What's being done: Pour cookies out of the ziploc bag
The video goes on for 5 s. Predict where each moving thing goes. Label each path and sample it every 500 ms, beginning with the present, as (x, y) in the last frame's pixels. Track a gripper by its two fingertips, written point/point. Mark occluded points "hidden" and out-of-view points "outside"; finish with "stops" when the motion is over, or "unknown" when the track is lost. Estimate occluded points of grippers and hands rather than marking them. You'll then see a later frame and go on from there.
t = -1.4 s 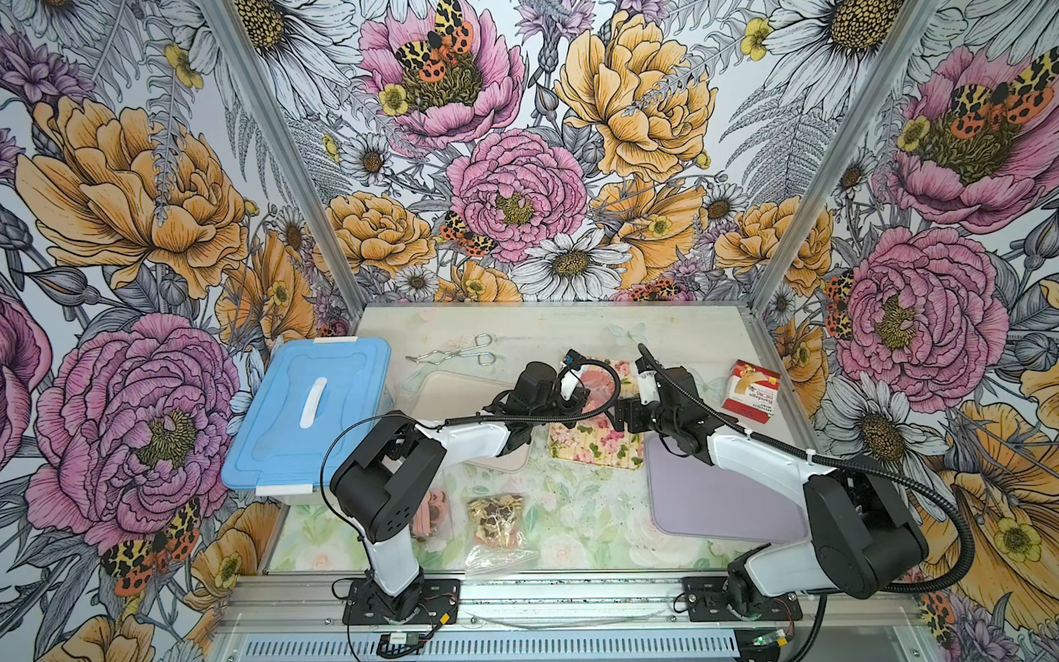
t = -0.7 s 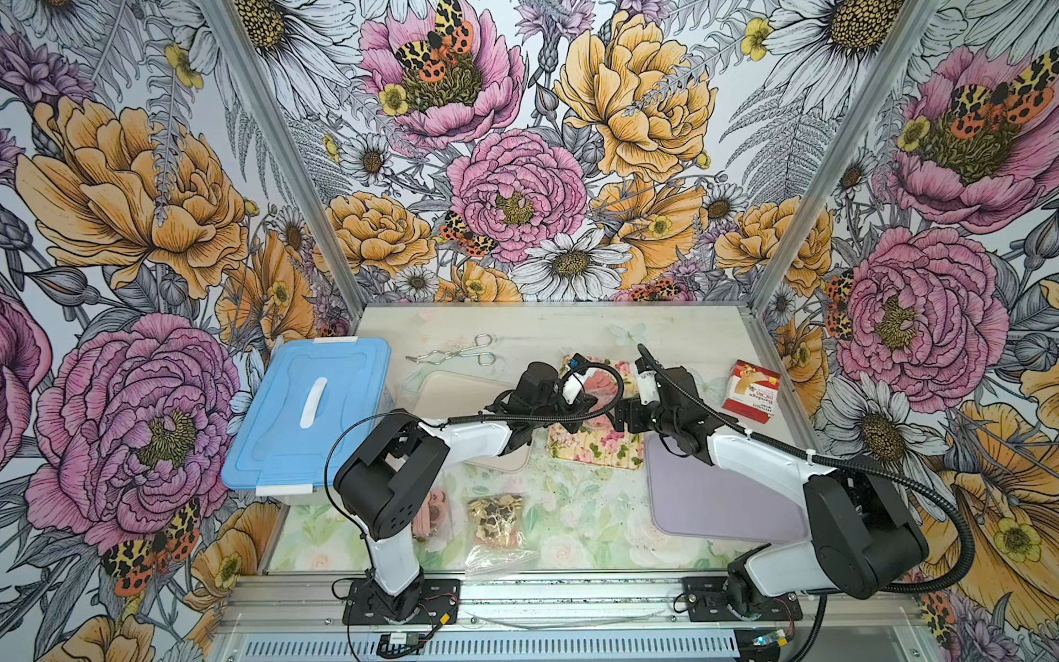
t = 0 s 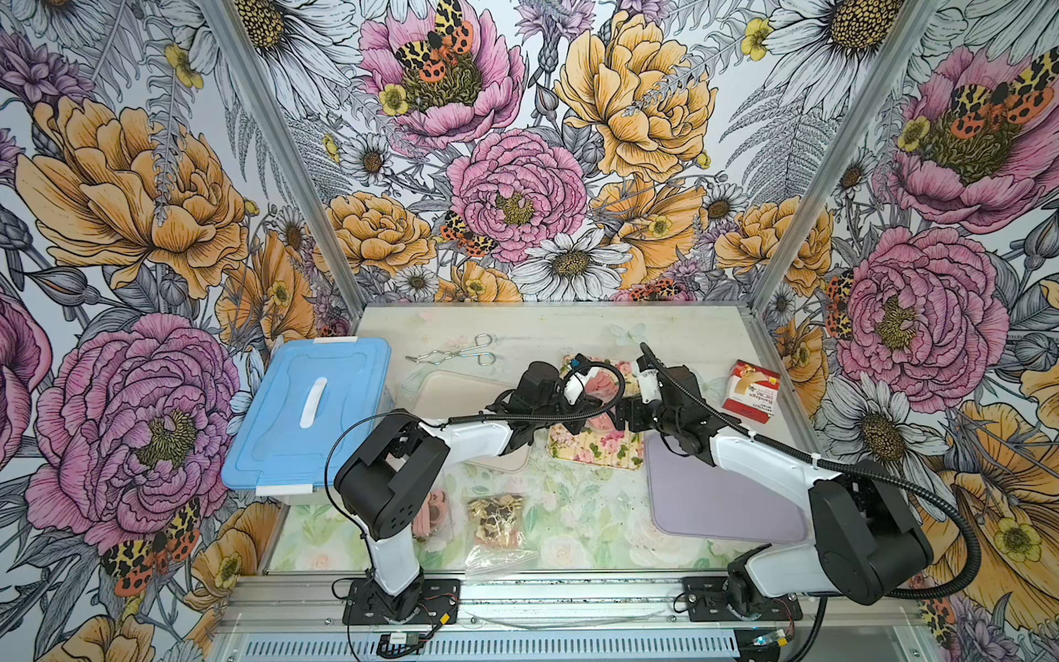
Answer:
clear ziploc bag for pink cookies: (601, 392) (602, 388) (600, 384) (600, 387) (616, 399) (644, 392) (672, 385) (684, 386) stops
robot's left gripper: (601, 403)/(602, 403) (605, 402)/(605, 403) (607, 397)/(607, 397) (603, 395)/(603, 395) (621, 406)/(621, 406) (664, 388)/(664, 388) (686, 376)/(689, 378) (680, 384)/(692, 393) (670, 400)/(692, 418) (663, 405)/(684, 424) (634, 392)/(667, 420)
robot's right gripper: (607, 405)/(638, 401) (612, 396)/(643, 391) (612, 396)/(644, 392) (618, 392)/(650, 388) (655, 382)/(687, 385) (704, 374)/(733, 386) (711, 373)/(739, 386) (711, 375)/(738, 388) (709, 375)/(737, 388) (710, 374)/(737, 387) (696, 385)/(719, 403)

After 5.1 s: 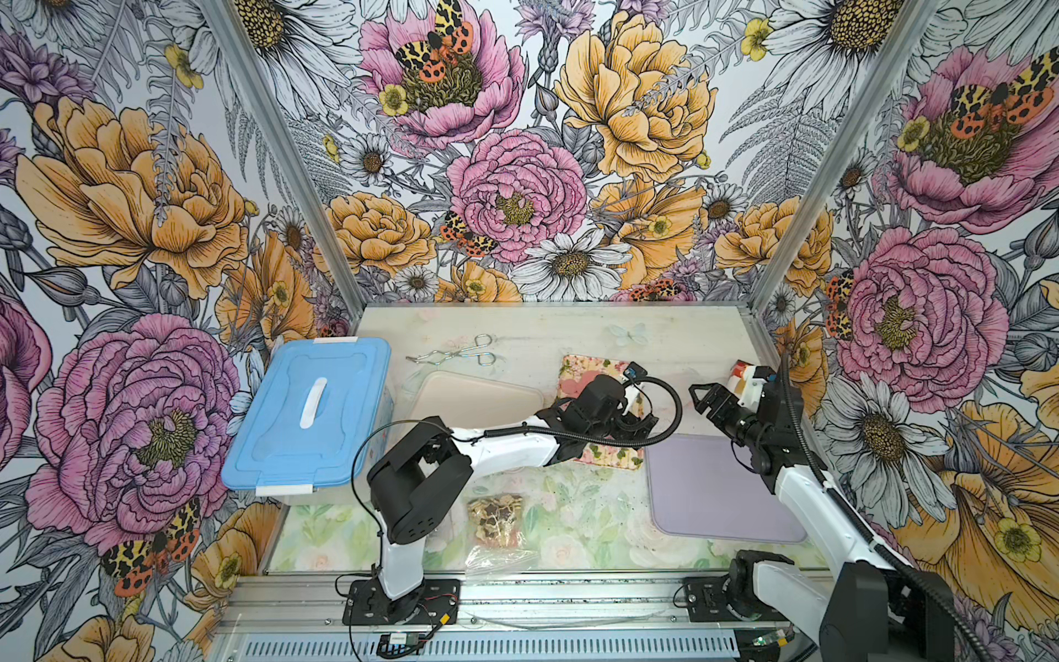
robot's left gripper: (622, 393)/(656, 420) (576, 400)/(613, 429) (548, 403)/(585, 430) (546, 403)/(582, 431) (496, 389)/(540, 413) (461, 392)/(510, 408) stops
robot's right gripper: (691, 387)/(714, 406) (680, 389)/(702, 408) (677, 374)/(700, 390) (690, 372)/(716, 386) (594, 454)/(622, 443) (539, 534)/(558, 502) (515, 564)/(531, 529) (516, 567)/(529, 535) (516, 570)/(527, 540) (525, 567)/(534, 541) (526, 549)/(526, 548)

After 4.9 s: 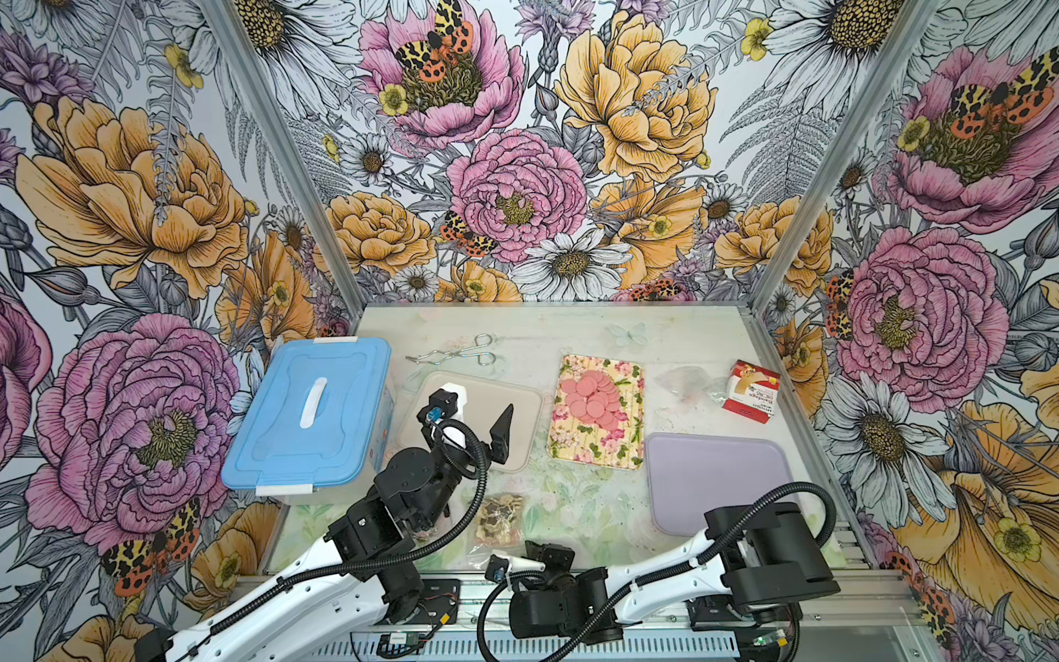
ziploc bag of brown and beige cookies: (500, 528) (503, 521) (542, 506) (573, 497) (588, 493) (592, 490) (595, 488) (591, 485) (583, 487) (579, 491) (577, 496)
robot's left gripper: (463, 392)/(511, 407) (458, 393)/(507, 407) (459, 392)/(509, 407) (494, 399)/(534, 423) (554, 426)/(572, 453) (571, 442)/(582, 469) (573, 460)/(579, 475) (575, 467)/(575, 468) (570, 459)/(573, 466) (551, 430)/(562, 444) (531, 460)/(552, 478)
robot's right gripper: (525, 554)/(529, 542) (524, 535)/(524, 534) (555, 483)/(556, 482) (587, 478)/(587, 478) (607, 474)/(607, 474) (614, 473)/(615, 472) (615, 473)/(616, 472) (613, 478)/(613, 477) (589, 509)/(590, 509) (577, 509)/(578, 509) (580, 501)/(580, 501)

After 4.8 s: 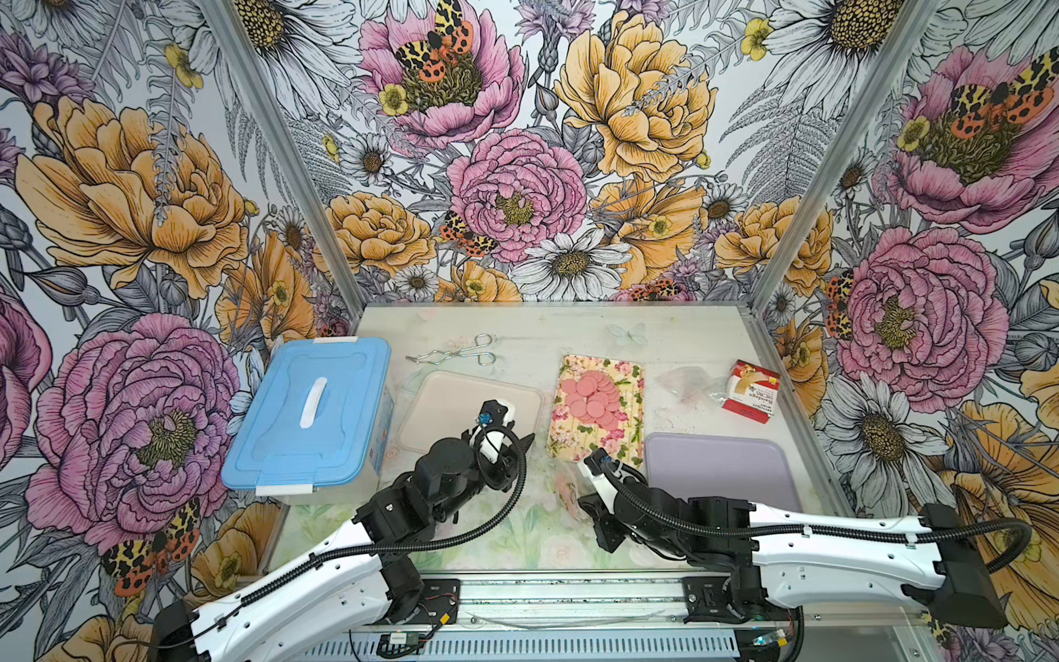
ziploc bag of brown and beige cookies: (576, 493) (578, 500) (581, 506) (582, 512) (580, 515) (568, 514) (557, 501) (569, 489) (575, 502) stops
robot's left gripper: (516, 425)/(534, 437) (542, 482)/(564, 506) (563, 475)/(584, 506) (578, 482)/(590, 502) (587, 491)/(587, 491) (582, 491)/(582, 491) (569, 468)/(570, 468) (579, 481)/(579, 481) (584, 489)/(584, 490) stops
robot's right gripper: (580, 502)/(581, 502) (580, 504)/(580, 503) (584, 508)/(584, 507) (587, 510)/(588, 509) (591, 508)/(592, 507) (600, 490)/(615, 479) (590, 483)/(604, 472) (597, 480)/(610, 468) (597, 491)/(608, 478) (582, 500)/(591, 486) (580, 499)/(587, 488)

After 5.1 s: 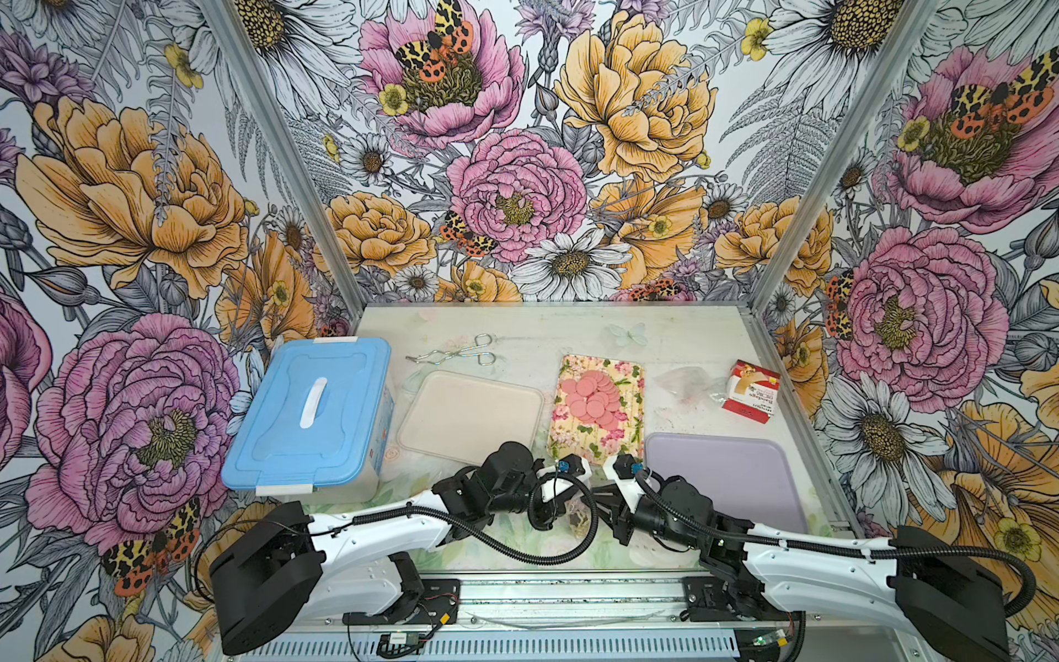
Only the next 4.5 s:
ziploc bag of brown and beige cookies: (577, 508) (587, 504) (593, 500) (589, 496) (590, 492) (602, 497) (603, 499) (598, 501) (591, 504) (589, 507)
robot's left gripper: (583, 493)/(584, 493) (589, 487)/(589, 488) (593, 483)/(593, 484) (581, 472)/(581, 473) (577, 473)/(577, 474) (577, 476)/(578, 479) (572, 477)/(577, 492) (572, 474)/(580, 494) (578, 475)/(586, 498) (585, 492)/(586, 495)
robot's right gripper: (582, 496)/(585, 491) (595, 487)/(595, 486) (603, 484)/(603, 483) (604, 478)/(605, 478) (611, 474)/(611, 473) (614, 473)/(614, 472) (599, 490)/(600, 490) (596, 490)/(596, 489) (591, 496)/(591, 495) (588, 497)/(589, 496)

